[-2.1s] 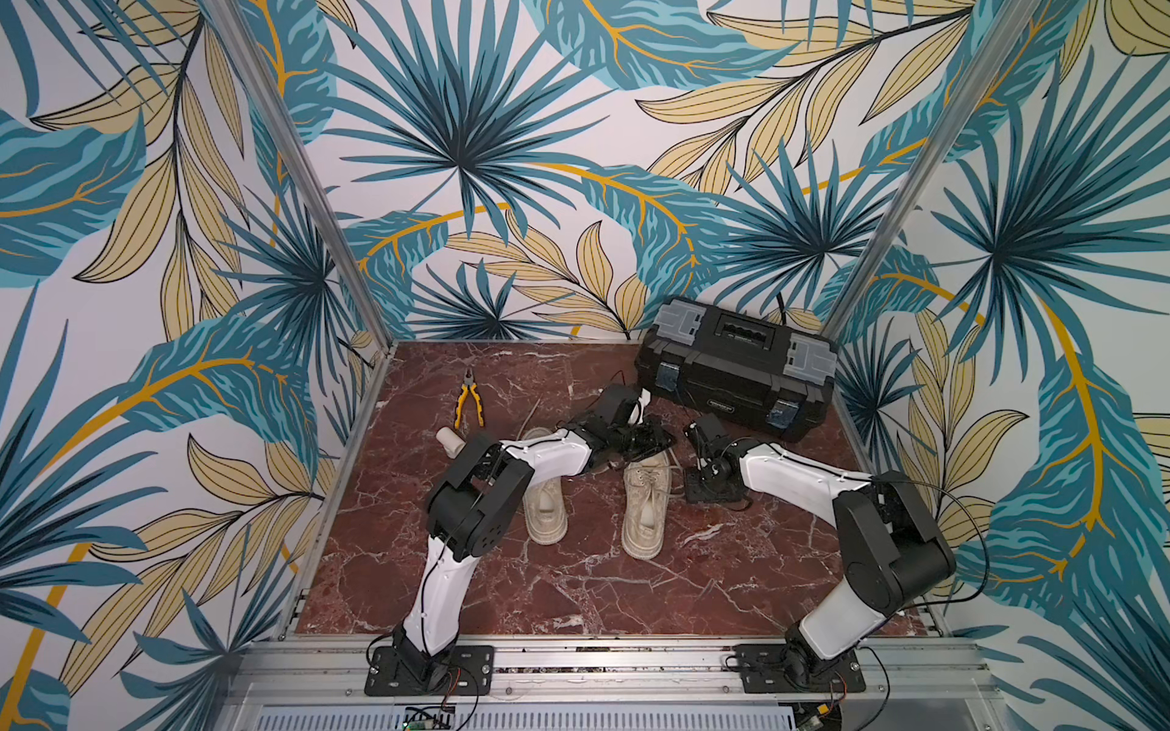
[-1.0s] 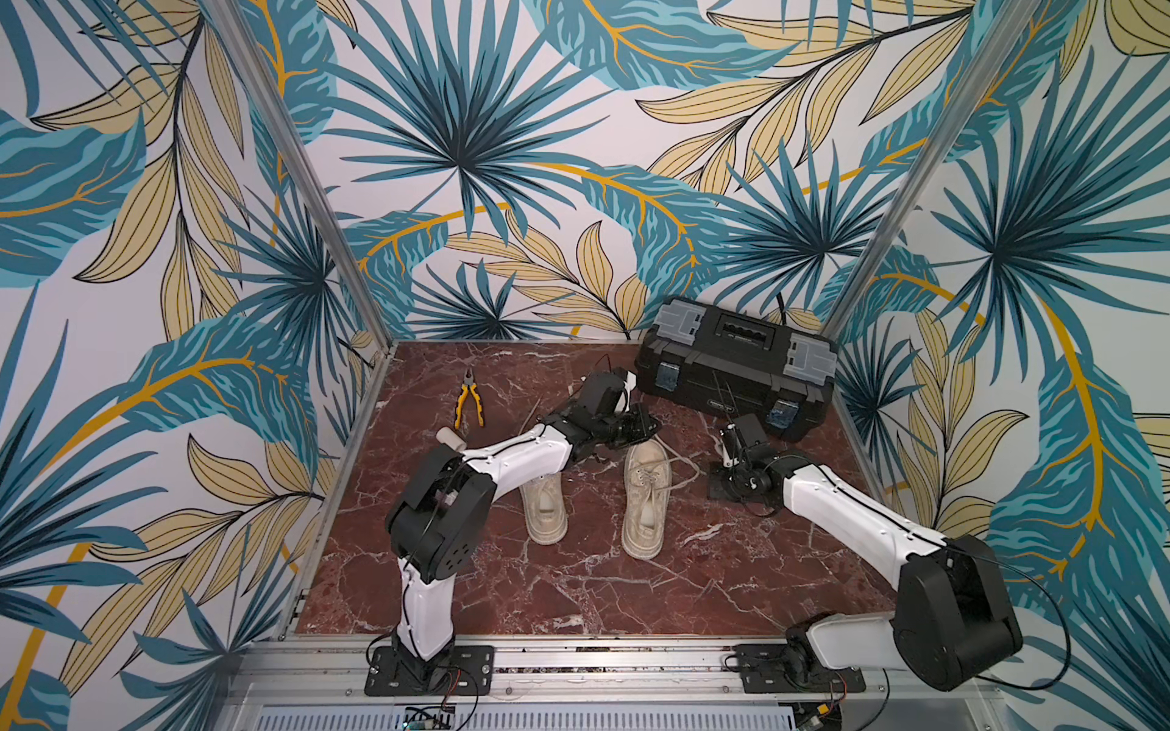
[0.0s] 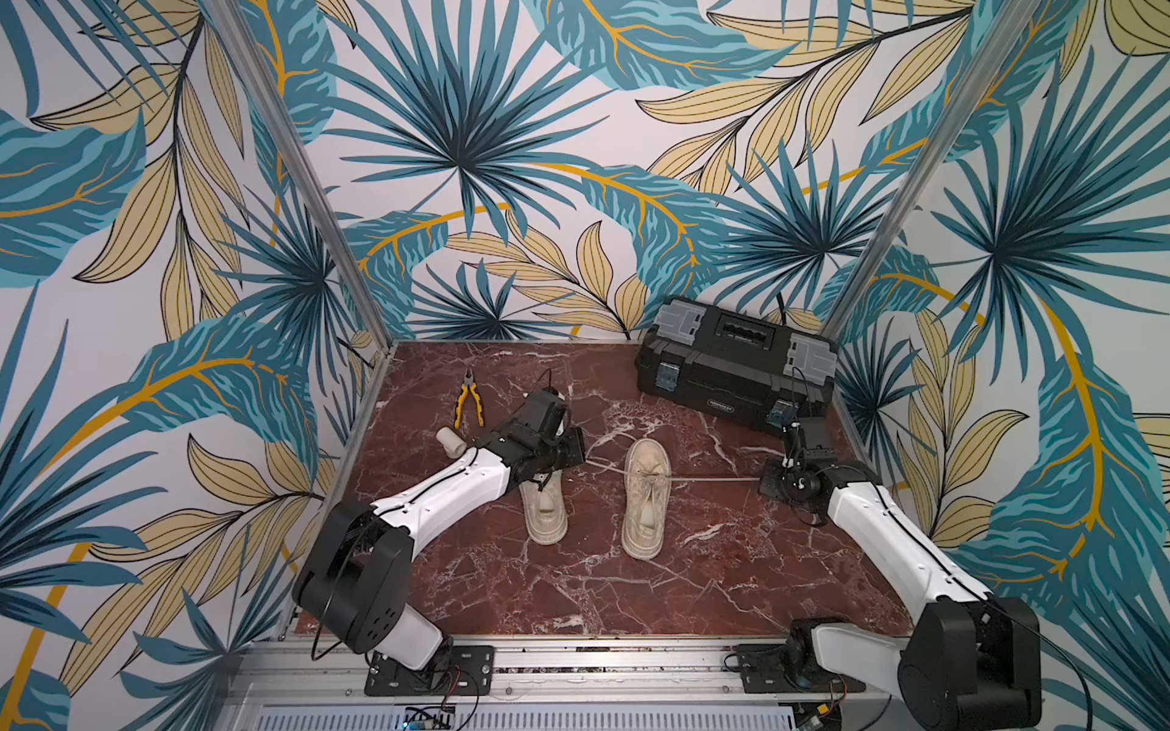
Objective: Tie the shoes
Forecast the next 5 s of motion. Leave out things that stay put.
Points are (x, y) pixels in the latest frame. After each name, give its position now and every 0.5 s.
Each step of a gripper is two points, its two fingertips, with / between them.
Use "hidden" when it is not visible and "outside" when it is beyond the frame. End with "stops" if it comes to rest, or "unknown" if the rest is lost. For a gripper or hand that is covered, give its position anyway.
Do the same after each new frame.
robot's left gripper: (580, 448)/(581, 448) (552, 453)/(553, 452) (563, 453)/(563, 453) (589, 433)/(589, 433) (590, 431)/(590, 431) (591, 423)/(592, 423) (590, 426)/(591, 426) (590, 425)/(591, 425) (597, 444)/(597, 444) (570, 459)/(600, 456) (556, 447)/(589, 446)
robot's right gripper: (777, 486)/(777, 486) (783, 494)/(783, 494) (766, 487)/(785, 494) (696, 454)/(718, 454) (616, 469)/(631, 461) (611, 477)/(619, 473) (619, 476)/(626, 472) (622, 478)/(625, 476) (636, 474)/(636, 474) stops

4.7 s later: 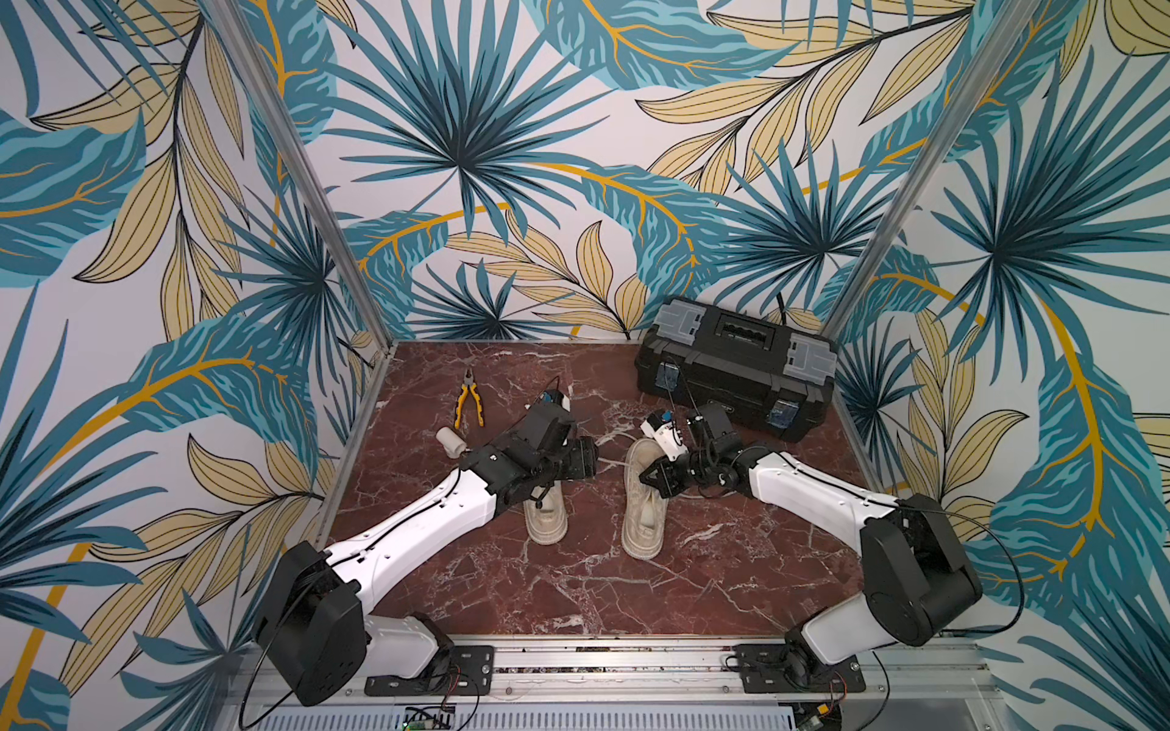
robot's left gripper: (566, 455)/(598, 453) (558, 428)/(591, 428) (626, 457)/(649, 457) (641, 455)/(659, 454) (638, 457)/(657, 454) (641, 460)/(654, 458) (647, 461)/(648, 461) stops
robot's right gripper: (641, 478)/(642, 478) (644, 478)/(644, 478) (643, 476)/(643, 476) (643, 474)/(643, 474) (643, 472)/(643, 472) (644, 472)/(644, 472) (661, 473)/(680, 471) (720, 479)/(751, 487) (729, 489)/(757, 498) (743, 490)/(743, 490) (689, 422)/(690, 423)

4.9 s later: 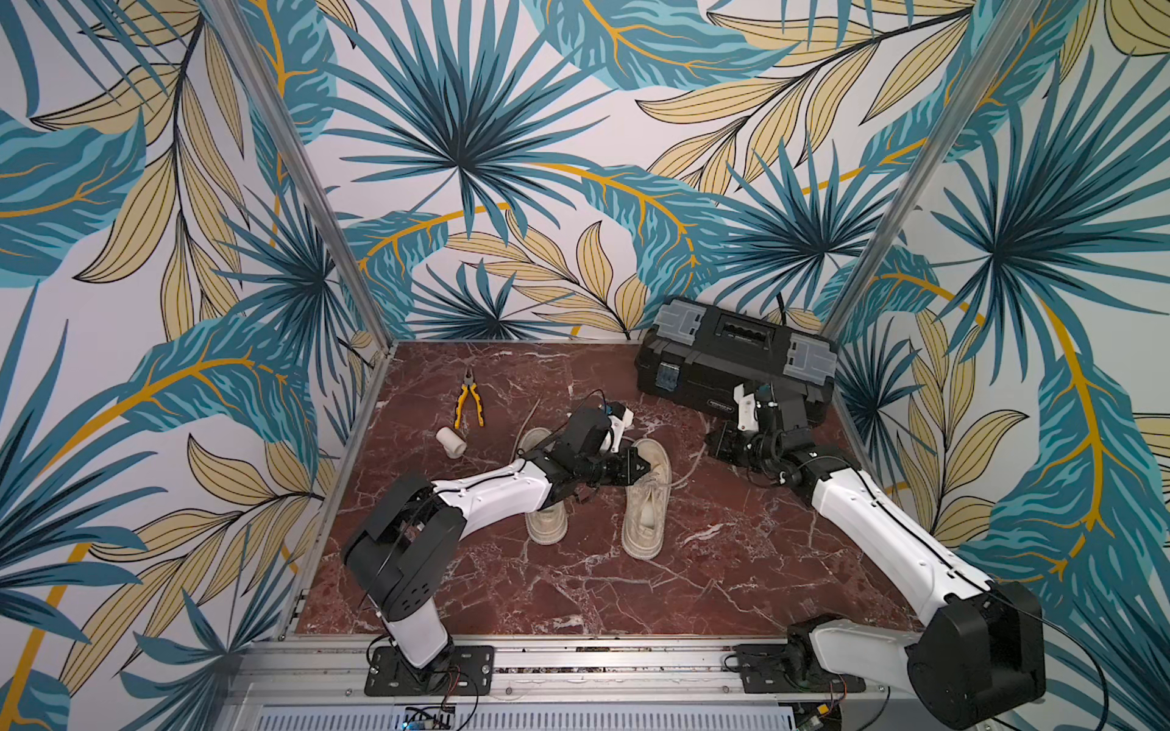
beige shoelace: (649, 484) (649, 484) (649, 484) (647, 482) (647, 482) (647, 482) (633, 479) (631, 479) stops
robot's left gripper: (649, 468)/(650, 468) (650, 469)/(651, 469) (651, 470)/(652, 470) (654, 466)/(655, 466) (653, 468)/(654, 468) (645, 464)/(654, 464) (575, 423)/(603, 429) (573, 436)/(592, 453) (581, 432)/(596, 447) (590, 442)/(593, 445) (587, 410)/(587, 410)
robot's right gripper: (706, 438)/(707, 438) (639, 406)/(654, 410) (674, 447)/(692, 445) (654, 474)/(665, 470) (642, 480)/(652, 477) (645, 474)/(646, 473) stops

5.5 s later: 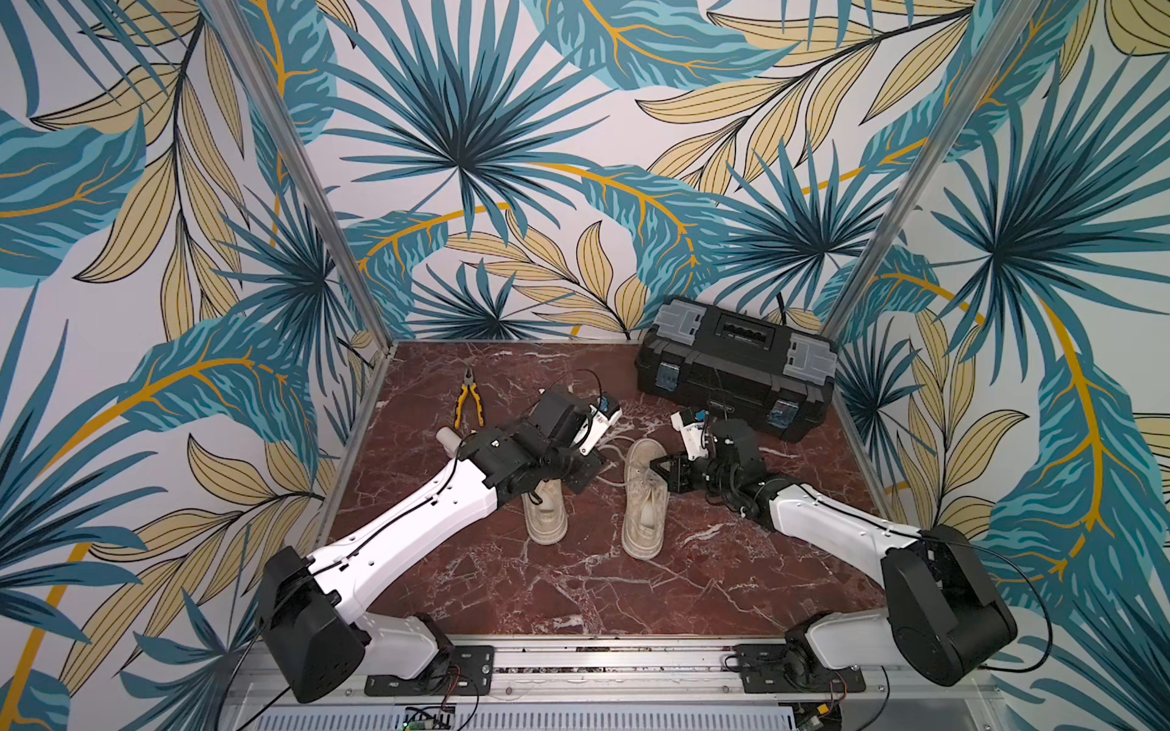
beige shoelace: (636, 481) hidden hidden hidden (653, 499) stops
robot's left gripper: (595, 455)/(596, 455) (666, 522)/(666, 523) (690, 545)/(702, 562) (641, 472)/(661, 486) (638, 465)/(658, 470) (651, 467)/(664, 469) (652, 466)/(661, 466) (655, 465)/(656, 465) (650, 462)/(651, 463) stops
robot's right gripper: (652, 464)/(652, 464) (651, 466)/(651, 466) (651, 465)/(652, 465) (652, 468)/(653, 468) (653, 475)/(653, 475) (654, 476)/(654, 475) (651, 476)/(652, 476) (654, 477)/(663, 473) (663, 515)/(677, 512) (656, 517)/(663, 516) (679, 502)/(679, 502)

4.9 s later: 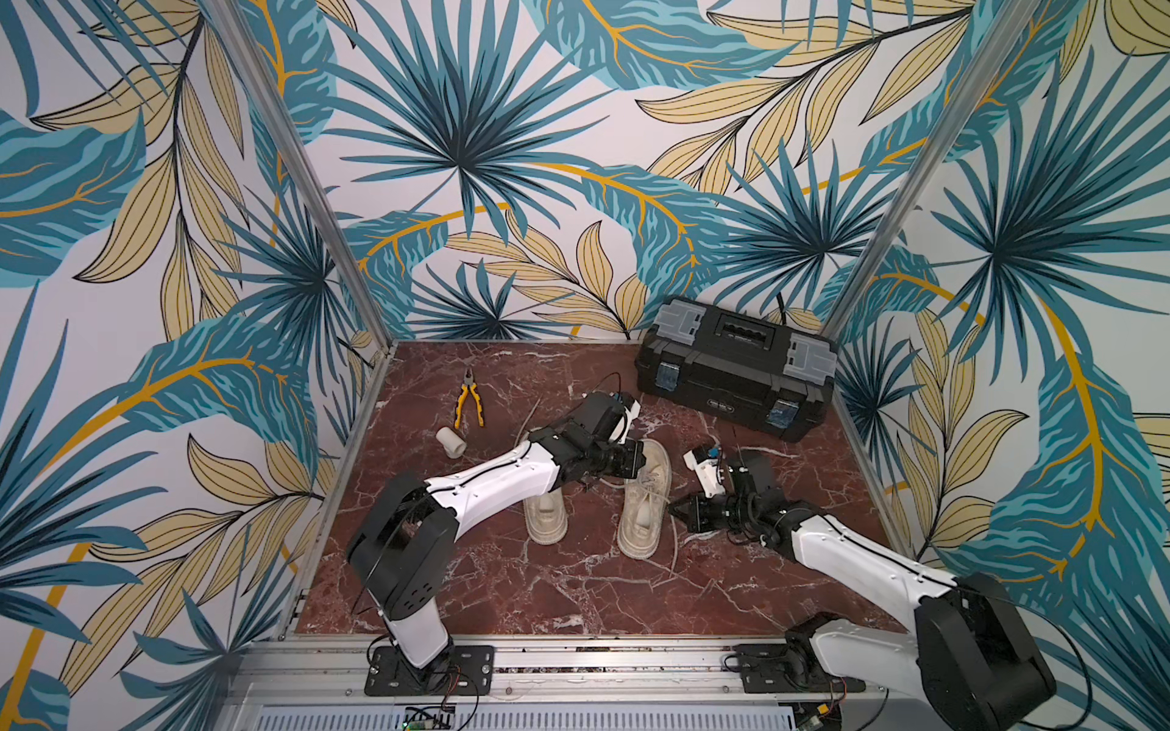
robot's left gripper: (644, 462)/(645, 462) (652, 478)/(652, 478) (669, 511)/(670, 512) (652, 492)/(671, 502) (629, 475)/(642, 476) (641, 484)/(650, 484) (646, 482)/(647, 482) (646, 479)/(647, 479) (649, 476)/(650, 476) (650, 478)/(653, 479) (632, 465)/(648, 467)
robot's right gripper: (669, 509)/(670, 509) (684, 501)/(684, 501) (673, 484)/(674, 484) (673, 487)/(674, 487) (672, 485)/(672, 485) (671, 486)/(671, 486) (667, 485)/(667, 485) (655, 491)/(655, 491) stops

